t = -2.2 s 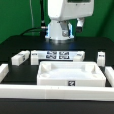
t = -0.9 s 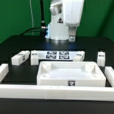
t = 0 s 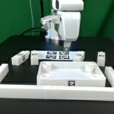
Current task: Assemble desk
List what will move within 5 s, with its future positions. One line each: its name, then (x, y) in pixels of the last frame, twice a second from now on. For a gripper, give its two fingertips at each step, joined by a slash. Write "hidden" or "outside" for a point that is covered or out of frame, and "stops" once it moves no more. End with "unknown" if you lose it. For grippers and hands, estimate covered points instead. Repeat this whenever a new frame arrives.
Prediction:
white square tabletop: (70, 74) (70, 74) (70, 74) (70, 74) (70, 75) (70, 75) (73, 77) (78, 78) (79, 79) stops
gripper: (66, 51)/(61, 46) (62, 56)/(59, 50) (59, 67)/(56, 59) (58, 72)/(57, 64) (57, 68)/(57, 67) (57, 68)/(57, 67) (62, 70)/(62, 69) (67, 71)/(67, 70) (66, 72)/(66, 69) (69, 71)/(70, 64) (84, 61)/(88, 56)

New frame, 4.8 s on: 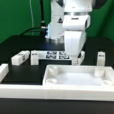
gripper: (76, 64)/(78, 58) (87, 62)/(92, 57) (85, 62)/(95, 57) (88, 59)/(104, 57) (88, 58)/(106, 57) (90, 57)/(108, 57) (90, 57)/(108, 57) (90, 57)/(107, 57) (91, 57)/(108, 57) (93, 59)/(110, 60) (96, 61)/(110, 62)

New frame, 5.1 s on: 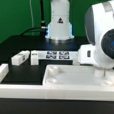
white table leg: hidden hidden (98, 48) (99, 47) (102, 43) (103, 43) (105, 43) (106, 44) (107, 46) (108, 48) (109, 54)
gripper: (98, 61)/(107, 62) (98, 60)/(106, 60) (94, 48)/(102, 47) (95, 48)/(103, 47) (97, 39)/(106, 37) (97, 36)/(107, 35) (98, 28)/(108, 26) (100, 24)/(111, 23) (102, 26)/(113, 25) (106, 29)/outside (109, 35)/outside

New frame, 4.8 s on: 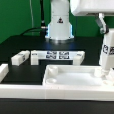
white table leg: (109, 51) (110, 58) (111, 61) (110, 64) (111, 65) stops
gripper: (107, 31)/outside (109, 40)/outside (110, 43)/outside (109, 47)/outside (111, 48)/outside (105, 48)/outside (103, 36)/outside (104, 37)/outside (106, 45)/outside (105, 52)/outside (110, 53)/outside

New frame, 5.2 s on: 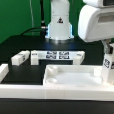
gripper: (111, 52)/outside (107, 52)/outside (105, 51)/outside (105, 50)/outside (105, 50)/(113, 53) (103, 49)/outside (101, 50)/outside (101, 52)/outside (102, 54)/outside (108, 53)/outside (106, 53)/outside

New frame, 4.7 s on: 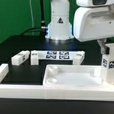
gripper: (108, 53)/outside (104, 53)/outside (102, 53)/outside (101, 53)/(111, 54) (103, 52)/(109, 54) (103, 51)/(110, 55) (99, 50)/outside (96, 52)/outside (96, 53)/outside (101, 53)/outside (103, 52)/(113, 51)

